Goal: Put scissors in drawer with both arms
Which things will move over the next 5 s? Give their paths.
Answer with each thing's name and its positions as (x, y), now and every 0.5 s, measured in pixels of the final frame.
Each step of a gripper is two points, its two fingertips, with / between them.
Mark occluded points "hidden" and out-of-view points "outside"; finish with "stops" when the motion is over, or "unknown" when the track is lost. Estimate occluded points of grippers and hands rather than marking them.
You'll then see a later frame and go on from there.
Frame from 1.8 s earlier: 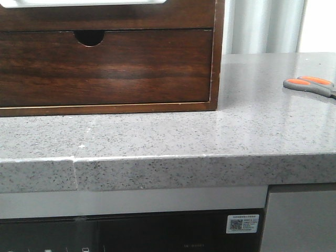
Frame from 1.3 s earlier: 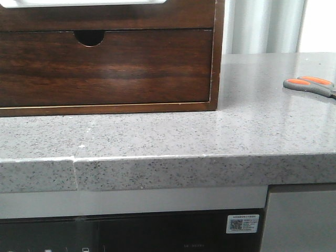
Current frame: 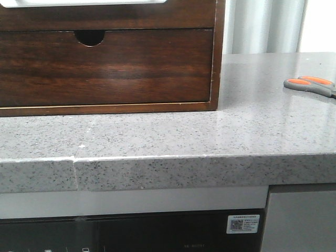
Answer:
left gripper: outside outside outside outside outside outside (34, 5)/(30, 0) (43, 6)/(37, 0) (48, 5)/(41, 0) (46, 3)/(40, 0) (35, 2)/(31, 0)

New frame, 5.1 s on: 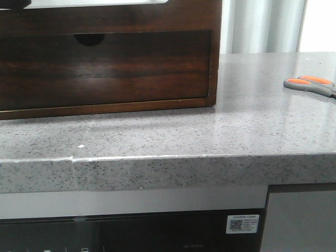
grey and orange scissors: (318, 88) (318, 88) (318, 88) (318, 88) (318, 88) (318, 88) (318, 88) (318, 88) (318, 88) (317, 88) (316, 68)
wooden drawer with white handle: (102, 13) (105, 12) (107, 14) (109, 17) stops
right gripper: outside outside outside outside outside outside (333, 81)/(335, 81) (321, 85)/(335, 85) (318, 93)/(335, 92) (317, 98)/(335, 97) (319, 76)/(335, 76)

